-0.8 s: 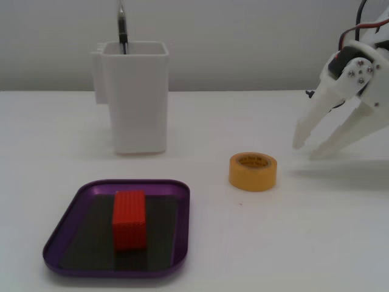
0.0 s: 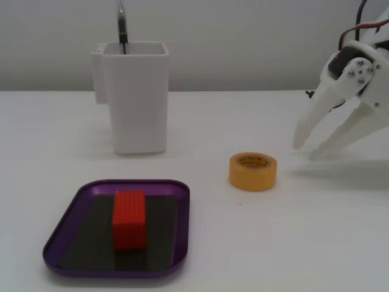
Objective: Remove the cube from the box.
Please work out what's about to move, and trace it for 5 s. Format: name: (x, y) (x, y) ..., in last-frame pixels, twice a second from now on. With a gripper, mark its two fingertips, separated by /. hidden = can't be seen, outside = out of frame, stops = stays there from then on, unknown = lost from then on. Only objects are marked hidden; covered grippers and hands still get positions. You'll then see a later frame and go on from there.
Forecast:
red block: (129, 220) (129, 220) (129, 220) (129, 220) (129, 220) (133, 217) (158, 137) (196, 91) (233, 137) (248, 177) (262, 187)
white robot gripper: (296, 148)/(311, 158) (278, 92)/(291, 109) (233, 82)/(255, 102) (148, 140)/(196, 159) (81, 195)/(151, 212) (104, 218)/(153, 227) (132, 144)/(175, 151) (168, 100)/(214, 102) (208, 142)/(252, 141) (227, 178)/(265, 184) (241, 189)/(281, 189)

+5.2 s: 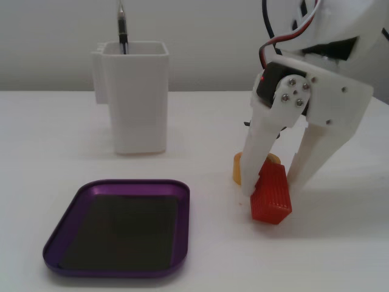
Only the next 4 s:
red block: (270, 192) (264, 191) (238, 205) (230, 205) stops
white robot gripper: (248, 195)/(289, 192) (241, 193)/(284, 192) (225, 160)/(276, 177) (239, 116)/(291, 146) (268, 123)/(308, 161) (280, 139)/(315, 167) (305, 157)/(315, 167) stops

